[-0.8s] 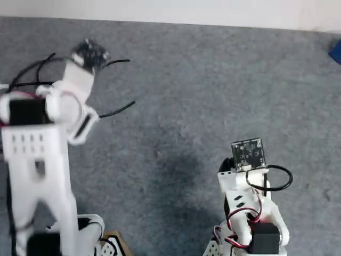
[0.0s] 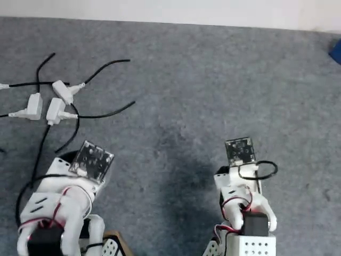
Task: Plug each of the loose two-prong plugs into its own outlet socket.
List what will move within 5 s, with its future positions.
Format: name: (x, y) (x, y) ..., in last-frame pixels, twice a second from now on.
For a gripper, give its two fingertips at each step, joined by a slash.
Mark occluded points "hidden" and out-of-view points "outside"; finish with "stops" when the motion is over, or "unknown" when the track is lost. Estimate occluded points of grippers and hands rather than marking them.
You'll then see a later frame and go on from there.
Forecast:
left gripper: (79, 172)/(67, 163) (84, 170)/(77, 165) (87, 167)/(81, 164) (90, 165)/(84, 163) stops
right gripper: (233, 173)/(228, 173) (241, 175)/(235, 175) (240, 179)/(235, 179) (240, 184)/(235, 184) stops

